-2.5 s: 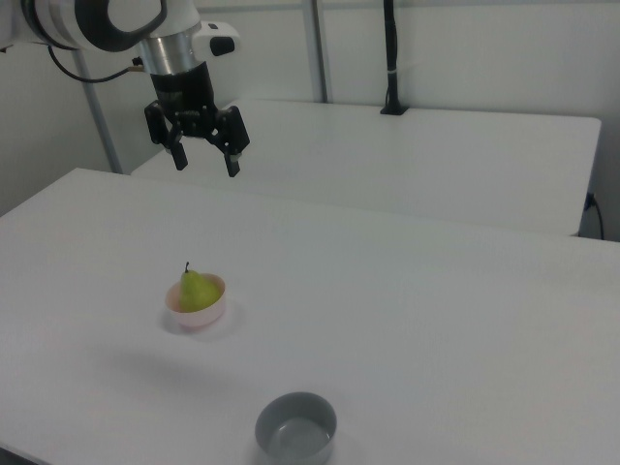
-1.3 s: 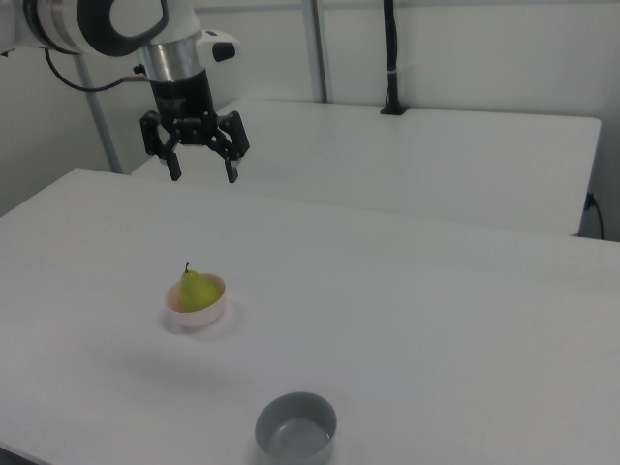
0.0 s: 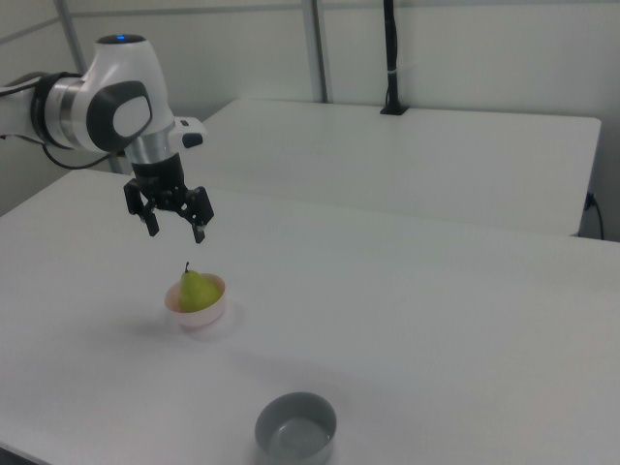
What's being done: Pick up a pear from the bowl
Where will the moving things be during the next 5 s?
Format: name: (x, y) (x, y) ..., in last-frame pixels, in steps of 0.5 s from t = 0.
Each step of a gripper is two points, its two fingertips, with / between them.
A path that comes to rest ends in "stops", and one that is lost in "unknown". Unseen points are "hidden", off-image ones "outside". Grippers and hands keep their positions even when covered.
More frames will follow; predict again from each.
green pear: (199, 294) (198, 294) (197, 294) (197, 293) (194, 274) (192, 254) (190, 235) (201, 216) (211, 198) (246, 203) (299, 225)
gripper: (200, 240)/(158, 234) (201, 268)/(161, 264) (209, 289)/(169, 288) (211, 292)/(179, 292) (211, 292)/(181, 292) (211, 276)/(181, 276) (203, 232)/(172, 231) (185, 197)/(152, 192) (215, 190)/(177, 187) (264, 191)/(225, 191) (320, 221)/(281, 219)

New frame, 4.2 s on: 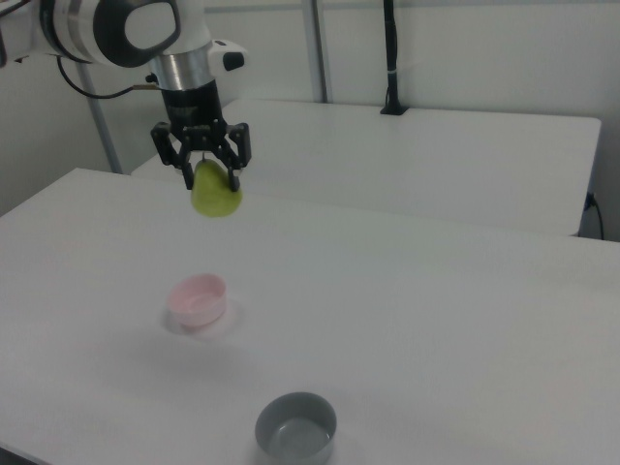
green pear: (215, 190) (268, 212) (319, 235) (340, 272) (358, 306) (357, 316) (356, 323) stops
gripper: (234, 188)/(194, 187) (291, 204)/(251, 203) (339, 234)/(301, 232) (368, 274)/(330, 271) (377, 308)/(341, 304) (376, 320)/(340, 315) (381, 317)/(334, 311) (369, 285)/(320, 279) (328, 231)/(280, 221) (279, 205)/(234, 193) (252, 183)/(206, 173)

